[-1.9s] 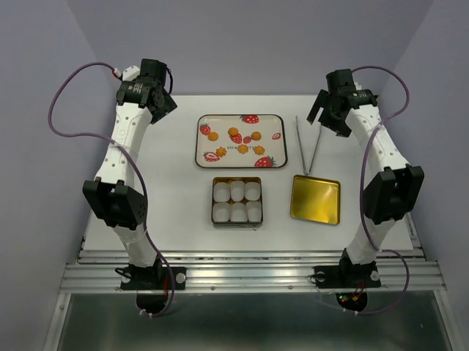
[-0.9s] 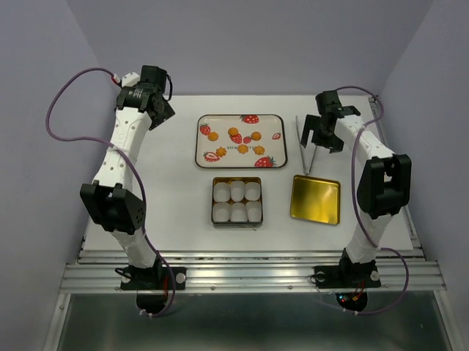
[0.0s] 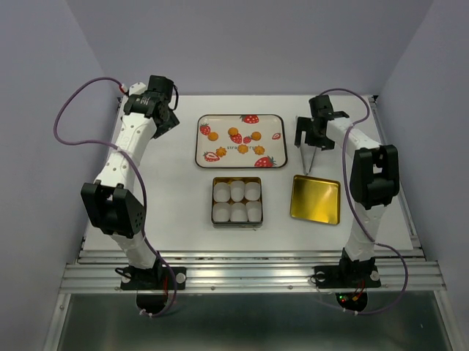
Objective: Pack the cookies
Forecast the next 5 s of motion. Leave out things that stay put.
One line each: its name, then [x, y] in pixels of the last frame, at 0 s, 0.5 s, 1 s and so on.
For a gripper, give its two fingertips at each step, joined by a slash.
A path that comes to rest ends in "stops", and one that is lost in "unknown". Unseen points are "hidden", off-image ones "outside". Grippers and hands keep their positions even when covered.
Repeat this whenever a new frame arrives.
metal tongs: [309, 145] [309, 145] [309, 145] [308, 145] [307, 145] [308, 142] [307, 127] [293, 120] [271, 121] [269, 130] [264, 135]
robot's left gripper: [144, 142]/[166, 128] [145, 144]/[167, 131] [143, 147]/[165, 134] [142, 147]/[164, 133] [141, 148]/[163, 134] [141, 148]/[163, 134] [139, 138]/[161, 123] [139, 136]/[161, 121] [138, 143]/[160, 128] [139, 147]/[160, 133] [140, 150]/[162, 135]
robot's right gripper: [301, 146]/[324, 149] [301, 151]/[323, 152] [301, 152]/[321, 153] [302, 152]/[318, 153] [303, 154]/[320, 155] [305, 154]/[317, 155] [305, 131]/[317, 133] [296, 125]/[307, 126] [267, 128]/[278, 127] [268, 136]/[279, 135] [265, 139]/[276, 138]

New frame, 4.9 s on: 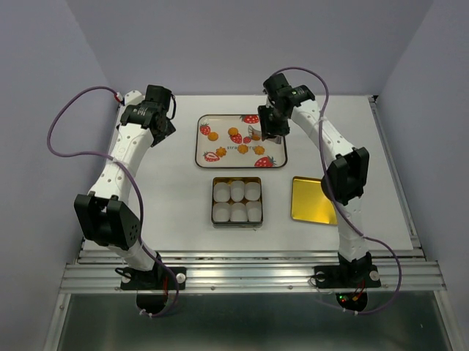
metal tongs: [265, 135] [264, 135] [264, 137] [265, 140] [266, 139] [268, 135] [271, 134] [264, 153] [264, 172] [266, 184] [268, 191]
round orange cookie: [256, 136] [256, 136] [256, 136] [256, 136] [258, 138] [259, 134] [259, 133] [249, 153] [246, 170] [250, 184] [253, 190]
robot's left gripper: [140, 149]/[161, 135] [140, 152]/[162, 137] [140, 152]/[162, 137] [140, 152]/[162, 138] [140, 152]/[162, 138] [140, 152]/[162, 138] [143, 151]/[165, 137] [144, 149]/[165, 134] [146, 146]/[166, 132] [147, 146]/[167, 131] [148, 154]/[168, 140]
robot's right gripper: [265, 139]/[276, 138] [264, 140]/[275, 138] [265, 141]/[276, 139] [266, 145]/[275, 143] [266, 144]/[274, 143] [269, 138]/[277, 137] [272, 138]/[280, 136] [265, 156]/[272, 154] [267, 176]/[275, 174] [268, 190]/[275, 186] [270, 196]/[278, 192]

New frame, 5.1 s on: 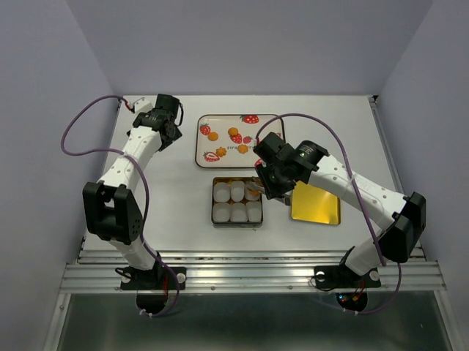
metal tongs: [268, 192] [267, 188] [267, 192] [267, 194] [265, 189] [257, 166] [261, 147] [266, 145] [267, 146] [267, 151] [269, 154]
robot's left gripper: [148, 154]/[168, 140] [147, 153]/[167, 138] [146, 155]/[166, 141] [146, 155]/[166, 141] [146, 156]/[166, 142] [145, 152]/[166, 137] [156, 149]/[178, 135] [165, 149]/[188, 136] [165, 151]/[188, 138] [165, 153]/[189, 140] [166, 155]/[189, 142]
robot's right gripper: [270, 195]/[277, 192] [268, 192]/[276, 189] [267, 196]/[275, 193] [267, 198]/[277, 193] [267, 198]/[277, 193] [260, 174]/[270, 169] [257, 148]/[267, 145] [268, 148]/[278, 146] [269, 151]/[279, 148] [269, 155]/[280, 153] [270, 159]/[281, 157]

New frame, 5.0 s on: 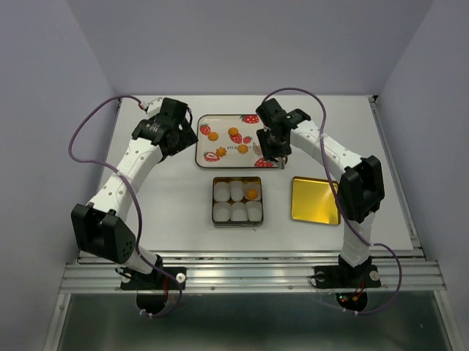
metal tongs: [269, 154] [269, 154] [269, 154] [269, 153] [270, 152] [269, 173] [271, 192] [276, 203] stops
flower-shaped orange cookie: [259, 150] [259, 150] [259, 149] [258, 147] [258, 146] [252, 168] [251, 189] [255, 200] [254, 205] [252, 207] [253, 211]
robot's right gripper: [270, 159]/[281, 157] [269, 160]/[280, 157] [271, 159]/[279, 157] [271, 155]/[279, 153] [271, 158]/[280, 155] [270, 176]/[278, 172] [272, 199]/[280, 195] [277, 209]/[285, 204] [276, 212]/[285, 207] stops

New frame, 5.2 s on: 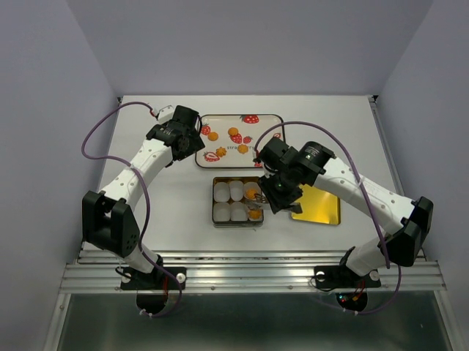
metal tongs: [273, 204] [257, 177] [259, 145] [258, 144] [254, 146] [254, 150] [253, 153] [254, 153] [255, 150] [256, 149] [255, 165]
scalloped orange cookie: [243, 148] [243, 148] [243, 148] [243, 148] [243, 148] [243, 148] [242, 148] [242, 147] [243, 143] [242, 140] [235, 159]
robot's right gripper: [274, 211]/[283, 205] [259, 182]/[268, 177] [259, 149]/[268, 146] [258, 146]/[267, 143] [254, 150]/[264, 147] [255, 156]/[266, 152] [253, 159]/[264, 155] [254, 160]/[262, 156] [254, 156]/[262, 152] [257, 150]/[265, 147] [258, 169]/[265, 165]

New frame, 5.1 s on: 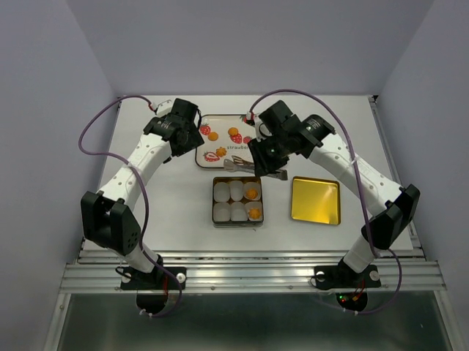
metal tongs: [255, 168] [255, 182] [258, 185] [258, 186] [257, 188] [256, 188] [256, 188] [253, 179] [243, 160] [236, 151] [234, 154]
scalloped orange cookie: [234, 163] [233, 179] [237, 181] [237, 183] [236, 186] [235, 187] [233, 189] stops
robot's right gripper: [256, 175]/[263, 171] [260, 195]/[267, 190] [259, 192]/[267, 187] [259, 193]/[266, 188] [259, 194]/[267, 189] [257, 195]/[265, 189] [256, 196]/[265, 189] [257, 193]/[265, 187] [242, 162]/[251, 158] [238, 156]/[247, 152] [236, 159]/[245, 155]

